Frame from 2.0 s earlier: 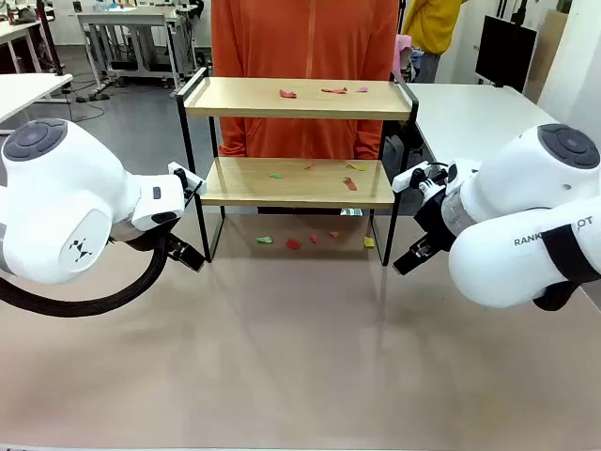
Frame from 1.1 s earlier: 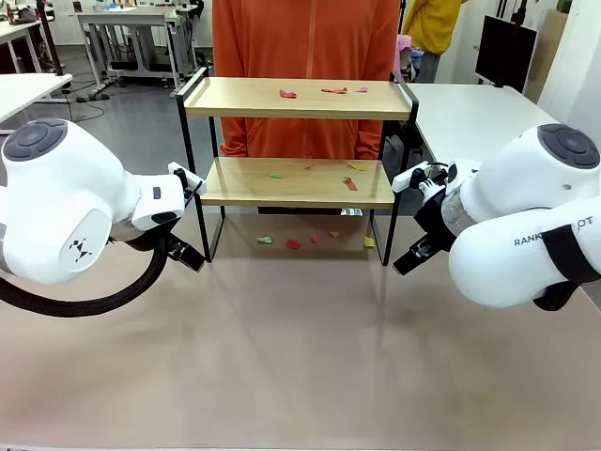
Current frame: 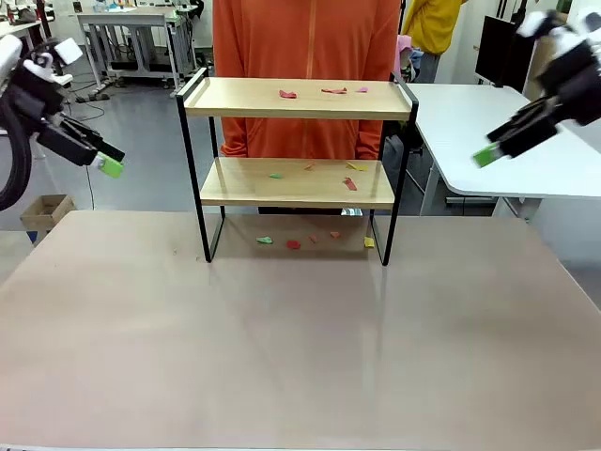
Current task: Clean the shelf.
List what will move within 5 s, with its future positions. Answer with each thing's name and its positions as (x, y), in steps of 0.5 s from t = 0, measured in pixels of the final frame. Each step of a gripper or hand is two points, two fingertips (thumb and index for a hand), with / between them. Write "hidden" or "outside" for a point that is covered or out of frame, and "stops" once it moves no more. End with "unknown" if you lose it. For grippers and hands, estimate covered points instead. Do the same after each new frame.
robot's left gripper: (122, 173)/(124, 159) (120, 185)/(126, 170) (120, 176)/(125, 162) (125, 173)/(129, 160) (123, 182)/(129, 164) (121, 185)/(130, 167) (110, 184)/(123, 163) stops
robot's right gripper: (489, 144)/(476, 161) (514, 136)/(503, 149) (510, 141)/(499, 156) (478, 170)/(468, 183) (475, 169)/(467, 187) (476, 172)/(473, 187) (478, 173)/(478, 184) (481, 171)/(483, 182) (483, 166)/(487, 179) stops

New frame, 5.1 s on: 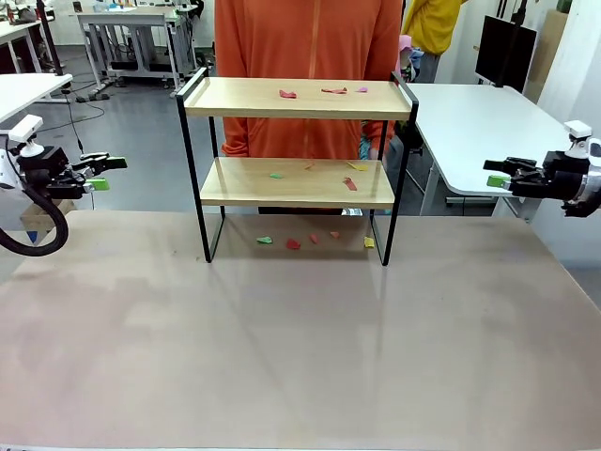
turquoise microfiber duster: (363, 148) (433, 98) (454, 74) (454, 76) (454, 77) (445, 76) (442, 74) (443, 75) stops
human hand: (370, 158)/(373, 171) (445, 91)/(435, 120) (467, 72)/(454, 105) (467, 74)/(454, 107) (467, 76)/(454, 110) (456, 75)/(444, 108) (453, 74)/(440, 107) (454, 75)/(442, 108) stops
robot's right gripper: (484, 167)/(489, 180) (484, 167)/(489, 180) (484, 167)/(489, 180) (484, 167)/(489, 180) (496, 155)/(500, 165) (543, 104)/(530, 109) (538, 76)/(503, 82) (533, 81)/(496, 85) (535, 79)/(496, 84) (509, 95)/(467, 99) (498, 109)/(457, 112)

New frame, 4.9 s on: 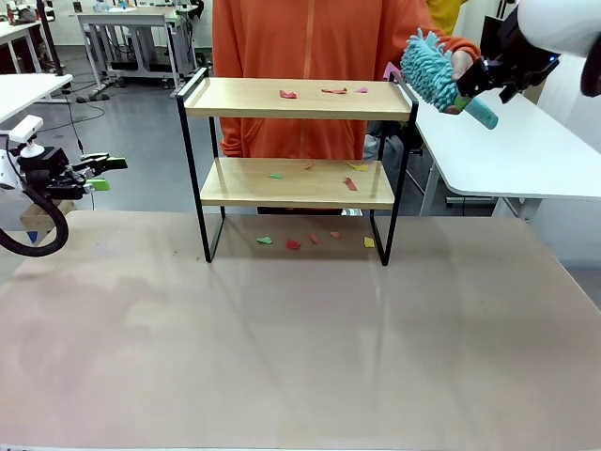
turquoise microfiber duster: (445, 78) (446, 79) (447, 80) (445, 81) (448, 83) (451, 85) (455, 89) (503, 126) (522, 195) (500, 261) (464, 290)
human hand: (455, 78)/(444, 111) (456, 79)/(445, 112) (457, 80)/(446, 113) (454, 80)/(446, 113) (420, 128)/(419, 152) (386, 177)/(393, 191) outside outside outside outside outside
robot's right gripper: (499, 106)/(458, 109) (499, 112)/(458, 115) (476, 120)/(472, 120) (479, 118)/(473, 119) (485, 113)/(480, 114) (484, 118)/(478, 118) (484, 118)/(478, 118) (562, 144)/(556, 146) outside outside (548, 255)/(551, 259)

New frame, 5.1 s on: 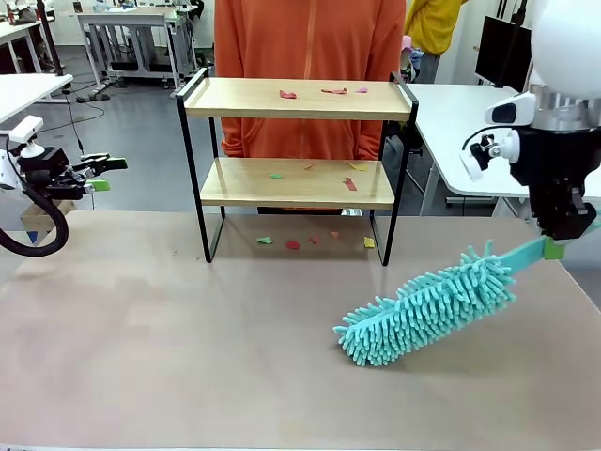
turquoise microfiber duster: (457, 296) (458, 296) (458, 296) (458, 296) (458, 296) (397, 262) (335, 227) (300, 209) (295, 196) (281, 180) (270, 174)
robot's right gripper: (548, 255)/(551, 259) (550, 253)/(553, 258) (550, 253)/(553, 258) (550, 253)/(553, 258) (550, 253)/(553, 258) (512, 242)/(513, 247) (412, 233)/(408, 238) (361, 229)/(355, 233) (358, 228)/(352, 231) (324, 214)/(317, 216) (287, 209)/(279, 211)

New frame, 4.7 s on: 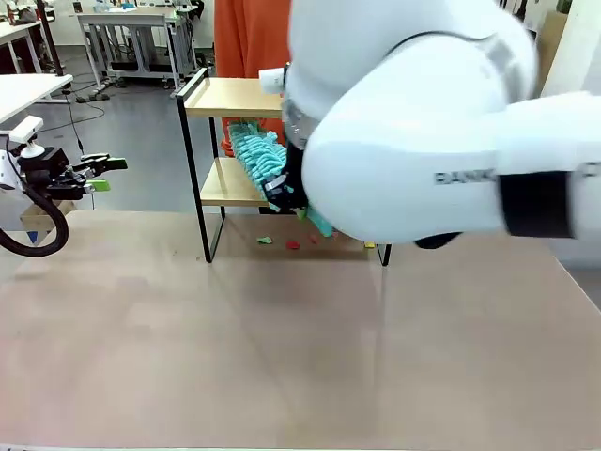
turquoise microfiber duster: (274, 176) (267, 174) (260, 171) (244, 168) (238, 167) (238, 172) (242, 173) (258, 173) (290, 175) (336, 176) (364, 173)
long red paper scrap: hidden hidden hidden hidden (349, 183) hidden (349, 183) (349, 183) hidden hidden (405, 252)
robot's right gripper: (309, 213)/(301, 215) (284, 211)/(277, 212) (277, 212)/(269, 213) (239, 206)/(232, 206) (228, 202)/(221, 201) (227, 215)/(220, 214) (229, 214)/(222, 213) (251, 213)/(244, 212) (286, 220)/(279, 219) (337, 221)/(331, 220) (388, 223)/(382, 222)

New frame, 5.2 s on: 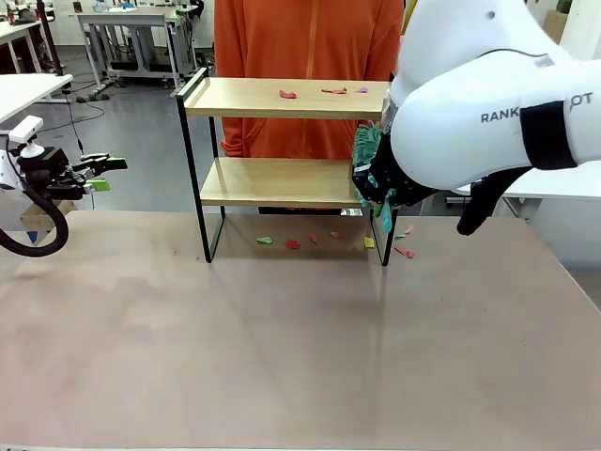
turquoise microfiber duster: (374, 172) (368, 171) (365, 190) (363, 215) (390, 258) (451, 311) stops
human hand: outside outside outside outside outside outside outside outside (298, 76)/(303, 85) (272, 81)/(278, 85) (272, 81)/(278, 85)
robot's right gripper: (385, 217)/(378, 216) (384, 218)/(378, 217) (390, 193)/(384, 192) (409, 216)/(405, 217) (478, 270)/(476, 273) (560, 305)/(559, 310) stops

